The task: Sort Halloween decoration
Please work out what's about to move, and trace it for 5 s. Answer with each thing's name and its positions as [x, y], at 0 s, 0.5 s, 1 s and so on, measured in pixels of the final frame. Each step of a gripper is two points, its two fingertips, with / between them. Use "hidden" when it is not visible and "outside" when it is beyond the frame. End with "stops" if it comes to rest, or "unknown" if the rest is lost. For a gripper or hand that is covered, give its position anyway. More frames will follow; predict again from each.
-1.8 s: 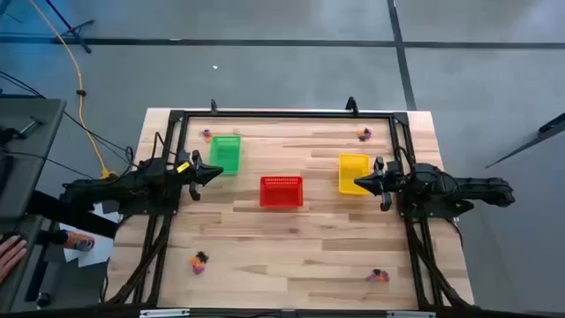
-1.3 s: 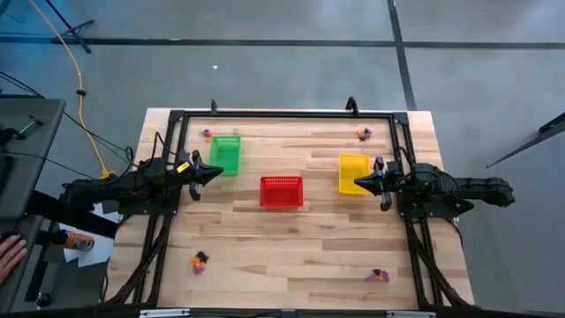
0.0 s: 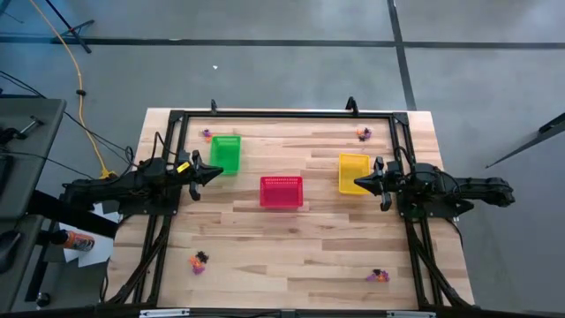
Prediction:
robot's right gripper: [354, 182]/[354, 182] [354, 182]/[354, 182] [354, 182]/[354, 182] [354, 182]/[354, 182] [354, 180]/[354, 180] [375, 156]/[375, 156] [340, 185]/[340, 179] [357, 237]/[358, 228] [379, 279]/[377, 269] [372, 281]/[369, 271] [369, 283]/[366, 274]

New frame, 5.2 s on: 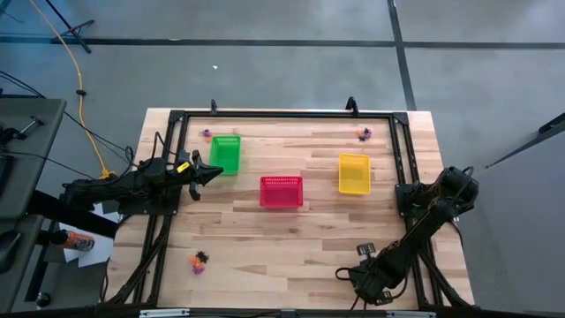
purple toy spider: hidden hidden hidden hidden [305, 174] [305, 173] [305, 173] [306, 170] [303, 166] [293, 163] [282, 160]
robot's left gripper: [223, 170]/[223, 170] [223, 170]/[223, 170] [223, 170]/[223, 170] [223, 170]/[223, 170] [223, 170]/[223, 170] [223, 170]/[223, 170] [219, 163]/[219, 163] [220, 143]/[221, 145] [251, 149]/[251, 157] [273, 158]/[273, 166] [289, 157]/[289, 167]
robot's right gripper: [368, 280]/[367, 276] [361, 278]/[361, 278] [326, 226]/[326, 226] [304, 172]/[304, 172] [304, 169]/[304, 169] [304, 168]/[304, 168] [304, 168]/[304, 168] [305, 164]/[305, 164] [307, 164]/[307, 164] [294, 156]/[294, 156] [281, 155]/[281, 155]

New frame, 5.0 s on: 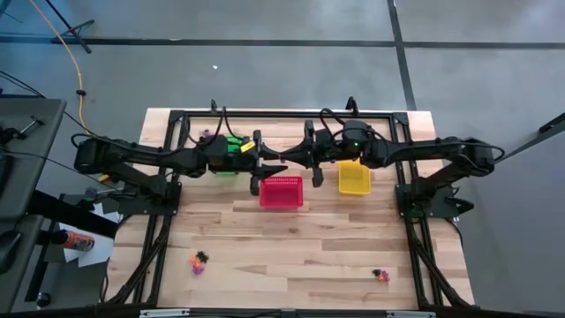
robot's left gripper: [289, 157]/[289, 167] [289, 157]/[289, 164] [288, 156]/[288, 156] [263, 149]/[263, 149] [223, 136]/[223, 136] [218, 155]/[219, 155] [225, 156]/[225, 156] [223, 158]/[223, 159] [224, 147]/[224, 156] [243, 125]/[247, 135] [256, 143]/[257, 154]
robot's right gripper: [281, 155]/[281, 155] [280, 156]/[280, 156] [281, 151]/[281, 149] [303, 132]/[306, 119] [311, 137]/[315, 125] stops

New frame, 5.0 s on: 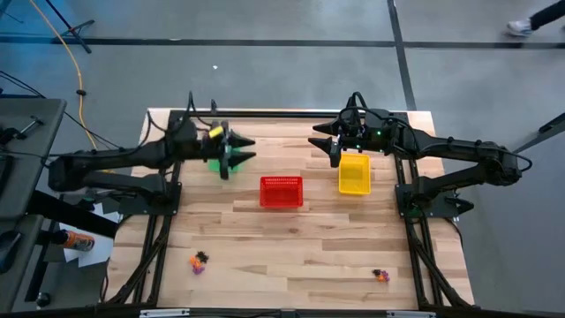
robot's left gripper: [256, 143]/[257, 154] [259, 147]/[260, 157] [259, 142]/[260, 154] [257, 137]/[260, 149] [254, 130]/[258, 140] [250, 122]/[255, 132] [245, 113]/[251, 123] stops
robot's right gripper: [309, 139]/[313, 128] [309, 139]/[313, 128] [312, 139]/[317, 131] [351, 130]/[363, 134] [362, 121]/[373, 125] [366, 131]/[377, 135] [369, 133]/[377, 136] [368, 137]/[376, 139] [367, 142]/[375, 144] stops

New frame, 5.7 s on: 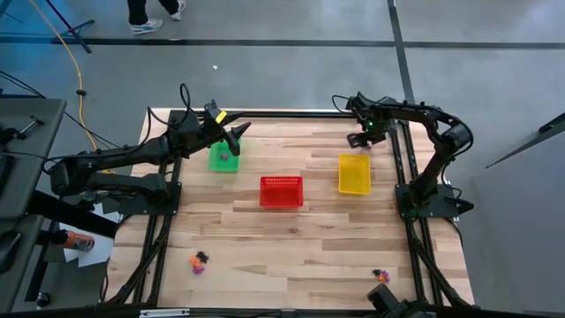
purple toy spider: [366, 146] hidden hidden hidden hidden hidden hidden hidden hidden hidden [316, 140]
robot's left gripper: [244, 113]/[251, 122] [244, 113]/[251, 122] [241, 111]/[247, 120] [243, 117]/[248, 126] [246, 124]/[249, 132] [249, 136]/[250, 145] stops
robot's right gripper: [365, 147]/[372, 145] [366, 149]/[371, 147] [369, 146]/[370, 146] [338, 120]/[338, 120] [305, 131]/[305, 131] [309, 125]/[310, 125] [312, 128]/[320, 126] [313, 132]/[322, 130] [324, 136]/[325, 135] [320, 128]/[321, 128] [323, 134]/[324, 134]

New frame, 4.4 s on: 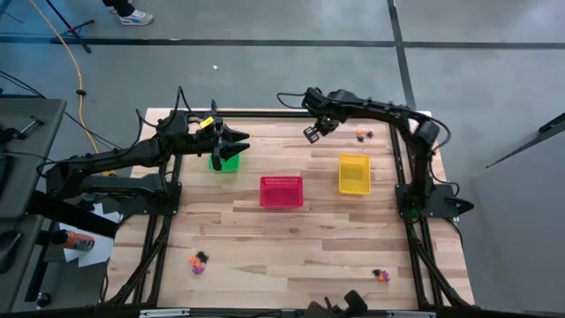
purple toy spider: hidden [315, 137] [316, 148] [308, 150] [300, 148] [287, 147] [273, 148] [271, 148] [264, 143] [254, 135] hidden
robot's left gripper: [250, 136]/[250, 145] [249, 135]/[250, 145] [251, 135]/[252, 144] [252, 132]/[252, 141] [252, 132]/[252, 142] [268, 134]/[268, 145] [271, 141]/[271, 152] [274, 144]/[274, 149] [272, 145]/[272, 145] [233, 123]/[233, 123] [224, 125]/[224, 125]
robot's right gripper: [323, 131]/[323, 130] [320, 126]/[320, 126] [314, 152]/[314, 152] [311, 154]/[311, 153] [311, 154]/[311, 153] [287, 148]/[287, 147] [273, 151]/[273, 151] [273, 151]/[273, 151] [279, 149]/[279, 146] [311, 139]/[316, 129] [312, 134]/[318, 124]

